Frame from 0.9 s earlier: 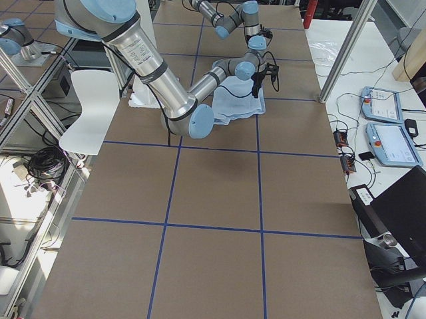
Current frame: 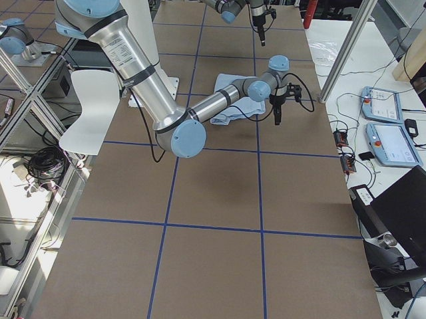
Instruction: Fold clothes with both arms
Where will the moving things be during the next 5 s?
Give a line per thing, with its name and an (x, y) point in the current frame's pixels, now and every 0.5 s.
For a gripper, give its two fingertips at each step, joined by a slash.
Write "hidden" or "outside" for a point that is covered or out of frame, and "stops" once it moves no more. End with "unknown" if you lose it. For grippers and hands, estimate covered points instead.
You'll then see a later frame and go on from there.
robot's left gripper: (262, 37)/(262, 43) (257, 13)/(255, 19) (251, 7)/(250, 14) (246, 2)/(245, 9) outside stops
robot's right gripper: (277, 118)/(280, 131) (273, 156)/(279, 172) (260, 164)/(266, 181) (259, 171)/(262, 190) (255, 176)/(255, 197) (250, 194)/(251, 216) (248, 197)/(248, 221) (245, 197)/(244, 221) stops

